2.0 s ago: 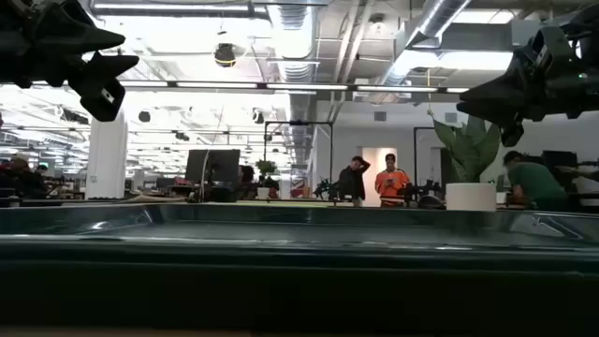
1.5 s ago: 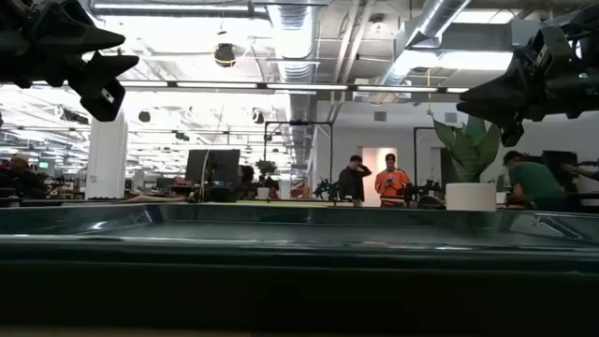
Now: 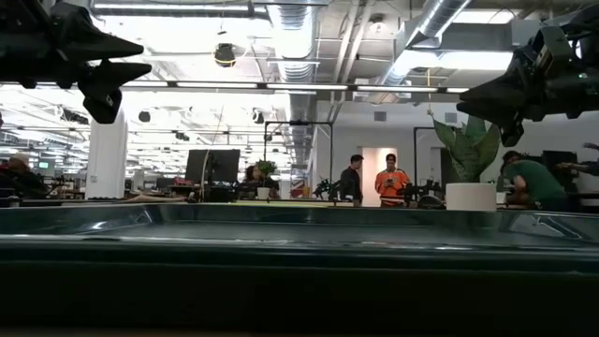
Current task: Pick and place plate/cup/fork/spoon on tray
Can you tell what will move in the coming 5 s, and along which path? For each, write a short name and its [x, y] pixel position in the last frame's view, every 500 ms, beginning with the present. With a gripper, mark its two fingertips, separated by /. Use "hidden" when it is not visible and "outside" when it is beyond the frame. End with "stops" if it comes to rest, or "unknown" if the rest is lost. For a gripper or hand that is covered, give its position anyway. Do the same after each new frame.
robot's left gripper: [149, 69]/[143, 55] [155, 43]/[151, 26] outside outside outside [93, 31]/[101, 6] [25, 95]/[23, 80] [6, 118]/outside outside outside outside
robot's right gripper: [461, 100]/[458, 111] [461, 93]/[457, 106] [466, 43]/[461, 60] outside/[471, 10] outside/[440, 6] [409, 51]/[413, 72] [398, 90]/[402, 107] [391, 87]/[395, 106] stops

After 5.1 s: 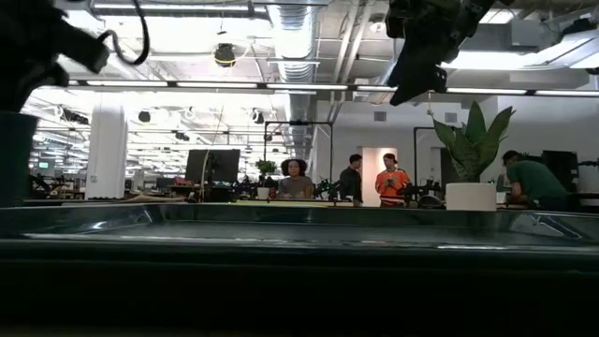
teal plastic cup: [2, 167] [122, 86] [236, 73] [279, 51] [292, 39] [294, 38] [361, 82] [378, 133] [374, 171] [373, 160] [369, 154]
robot's left gripper: [3, 128]/[3, 128] [115, 65]/[115, 65] [212, 60]/[212, 60] [252, 46]/[252, 46] [261, 39]/[261, 39] [263, 41]/[265, 36] [259, 25]/[272, 3] [307, 61]/[319, 37] [312, 95]/[326, 74] [308, 100]/[322, 80] [301, 134]/[316, 112]
robot's right gripper: [388, 85]/[392, 103] [355, 41]/[355, 64] [320, 4]/[315, 41] [295, 53]/[294, 76] [291, 50]/[291, 69] [288, 44]/[290, 67] [348, 78]/[352, 102] [363, 141]/[369, 158] [359, 181]/[368, 193] [360, 168]/[369, 183] [357, 164]/[363, 177]

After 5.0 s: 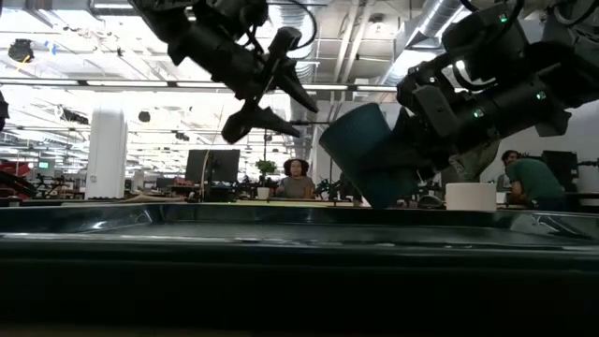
teal plastic cup: [369, 154] [357, 143] [356, 146] [357, 147] [358, 148] [358, 146] [359, 137] [360, 126] [362, 115] [351, 158] [366, 175]
robot's left gripper: [301, 134]/[316, 112] [310, 127]/[322, 99] [324, 135]/[334, 109] [323, 134]/[326, 127] [318, 143]/[326, 124] [316, 144]/[317, 143] [316, 146]/[316, 146] [318, 146]/[318, 146] [332, 108]/[332, 108] [330, 143]/[330, 143] [343, 142]/[343, 142]
robot's right gripper: [357, 164]/[363, 177] [344, 152]/[351, 165] [345, 157]/[352, 169] [345, 158]/[353, 170] [345, 158]/[353, 170] [345, 158]/[353, 170] [341, 168]/[348, 189] [379, 162]/[380, 174] [453, 120]/[452, 135] [472, 108]/[474, 126] [473, 109]/[475, 127]

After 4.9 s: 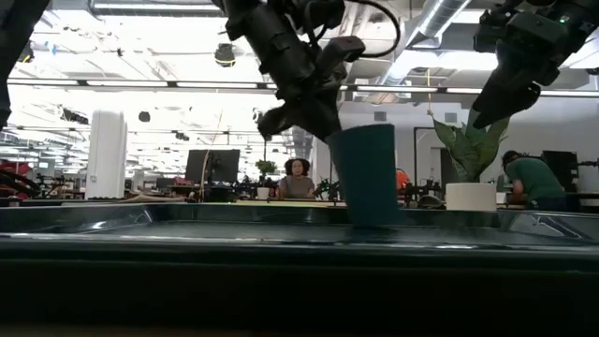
lime green plate: [285, 204] [285, 204] [285, 204] [285, 204] [285, 204] [285, 204] [285, 204] [281, 204] [279, 196] [281, 170] [294, 121]
robot's left gripper: [341, 146]/[341, 146] [335, 145]/[341, 142] [344, 110]/[357, 98] [248, 88]/[260, 83] [215, 163]/[227, 159] [202, 184]/[223, 177] [204, 216]/[226, 208] [218, 211]/[220, 210] [232, 191]/[232, 191] [235, 153]/[235, 153] [244, 105]/[244, 105]
robot's right gripper: [473, 109]/[475, 126] [475, 111]/[477, 128] [468, 103]/[471, 123] [441, 82]/[450, 110] [433, 92]/[445, 120] [421, 99]/[434, 127] [420, 97]/[433, 127] [420, 98]/[433, 128] [420, 98]/[433, 128] [420, 98]/[433, 128] [387, 80]/[407, 110]

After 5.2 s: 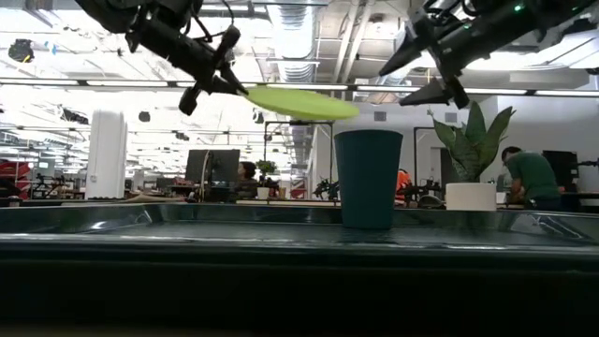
lime green plate: [300, 102] [319, 78] [321, 76] [322, 75] [323, 74] [324, 74] [325, 74] [361, 74] [418, 66] [476, 58] [527, 83]
robot's left gripper: [248, 93]/[248, 93] [262, 73]/[262, 73] [264, 71]/[264, 71] [265, 70]/[265, 70] [265, 69]/[265, 69] [266, 69]/[266, 69] [262, 74]/[265, 69] [259, 82]/[271, 61] [258, 84]/[270, 65] [257, 86]/[268, 68] [254, 90]/[267, 73]
robot's right gripper: [380, 71]/[400, 102] [379, 68]/[397, 97] [379, 67]/[392, 91] [381, 72]/[389, 87] [380, 69]/[390, 89] [366, 77]/[369, 85] [370, 74]/[370, 75] [397, 72]/[397, 72] [445, 50]/[445, 50] [508, 29]/[508, 29] [586, 59]/[586, 59]

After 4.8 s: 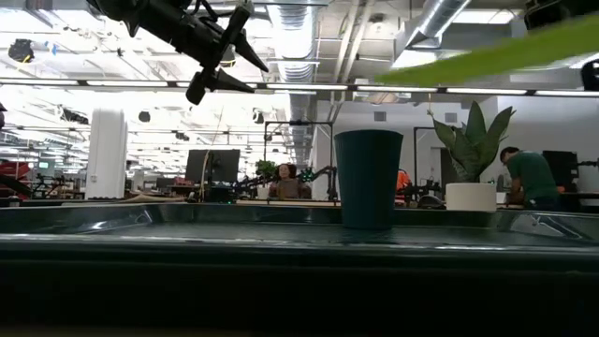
lime green plate: [515, 52] [552, 143] [521, 159] [488, 140] [502, 181] [505, 207] [506, 207] [511, 214] [515, 217] [519, 213] [513, 221]
robot's left gripper: [255, 90]/[267, 72] [253, 92]/[265, 74] [251, 94]/[264, 77] [249, 97]/[262, 80] stops
robot's right gripper: [563, 49]/[564, 50] outside outside [586, 110]/[586, 110] [584, 172]/[584, 173] [586, 191]/[590, 197] [578, 168]/[594, 194] outside outside outside outside

